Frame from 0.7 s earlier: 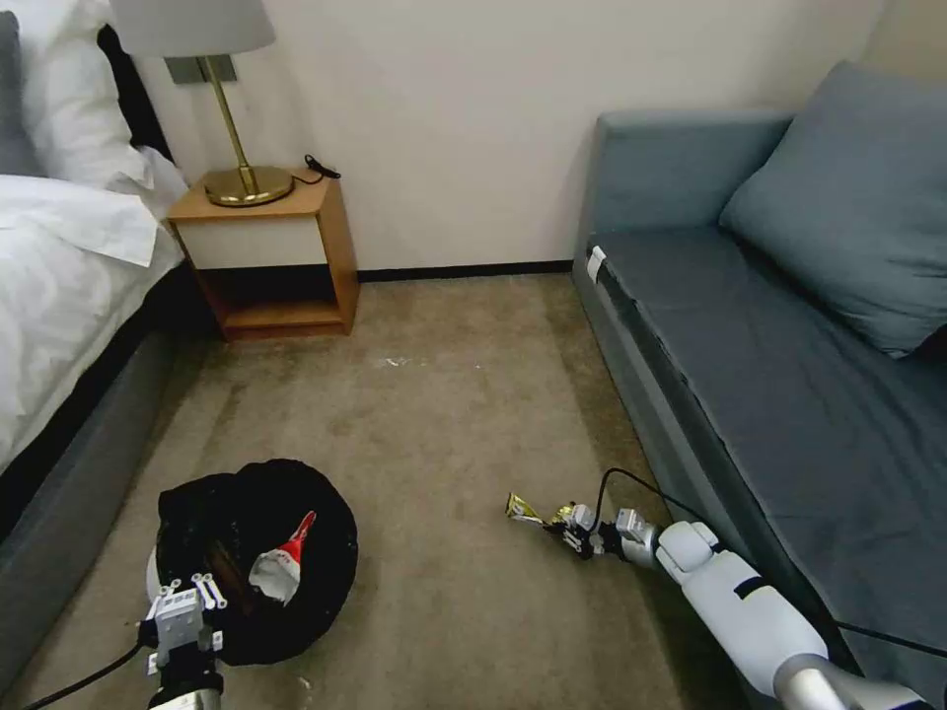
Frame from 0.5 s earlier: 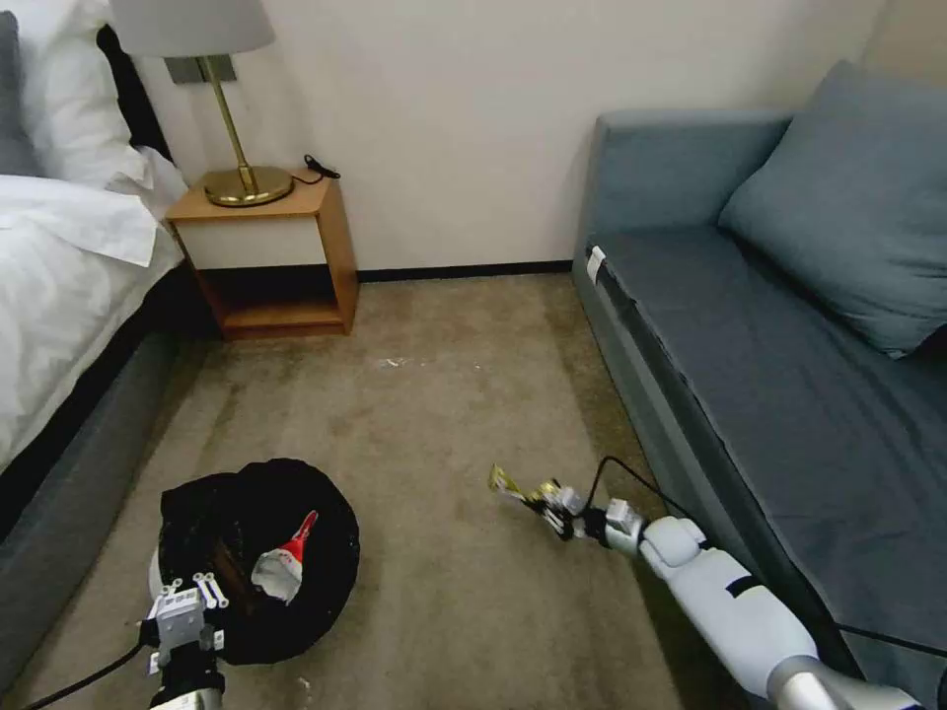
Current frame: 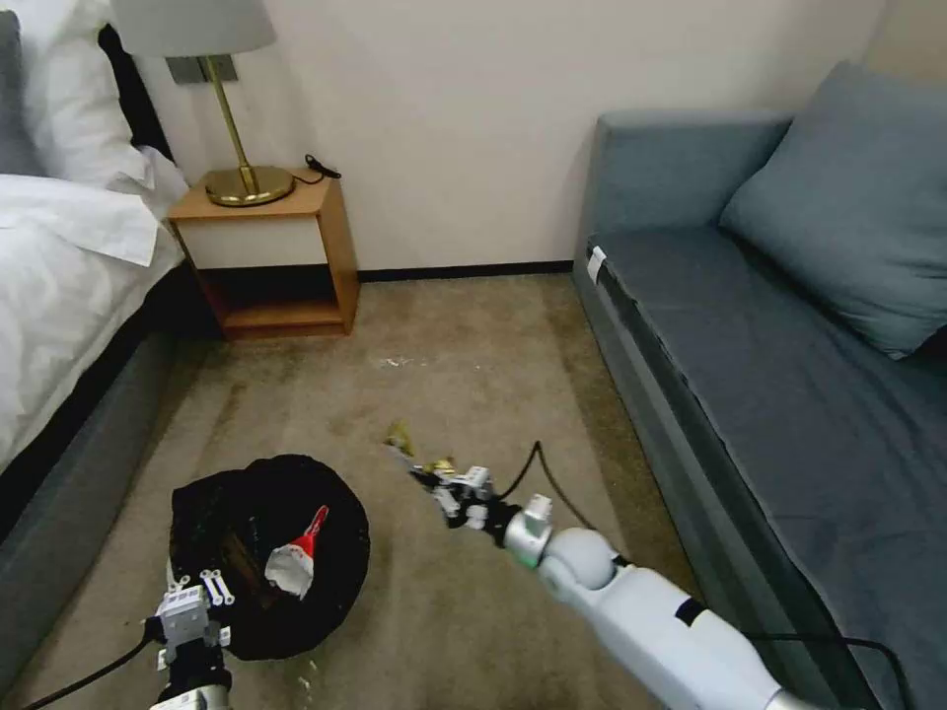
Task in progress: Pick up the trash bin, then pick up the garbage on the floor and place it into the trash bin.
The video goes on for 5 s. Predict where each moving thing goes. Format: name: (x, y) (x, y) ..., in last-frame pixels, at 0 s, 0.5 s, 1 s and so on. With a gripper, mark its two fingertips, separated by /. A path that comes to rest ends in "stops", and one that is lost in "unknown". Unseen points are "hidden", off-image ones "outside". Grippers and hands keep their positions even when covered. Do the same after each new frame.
white trash bin with black liner: (269, 558) (280, 549) (288, 544) (291, 543) (290, 545) (279, 543) (250, 526) (238, 513) (250, 506) (253, 509) (257, 509)
gold snack wrapper: (417, 454) (327, 489) (277, 514) (289, 525) (297, 550) (311, 555) (292, 527) (275, 506) (284, 494) (293, 496) (293, 496)
red and white wrapper: (296, 558) (309, 547) (318, 542) (321, 543) (315, 539) (305, 532) (268, 533) (249, 535) (259, 527) (265, 518) (265, 519)
robot's left gripper: (197, 539)/(202, 538) (211, 532)/(216, 531) (211, 525)/(216, 524) (216, 524)/(221, 523) (216, 526)/(221, 525) (203, 532)/(208, 531) (140, 546)/(143, 542) (160, 554)/(162, 550) (176, 534)/(180, 528) (128, 537)/(161, 500) (97, 507)/(190, 469)
robot's right gripper: (414, 474)/(413, 474) (277, 515)/(277, 515) (289, 543)/(289, 544) (320, 527)/(308, 544) (350, 503)/(321, 544) (382, 452)/(348, 487) (457, 427)/(426, 450) (446, 432)/(413, 463) (464, 433)/(429, 465) (502, 430)/(461, 459) (581, 439)/(527, 458)

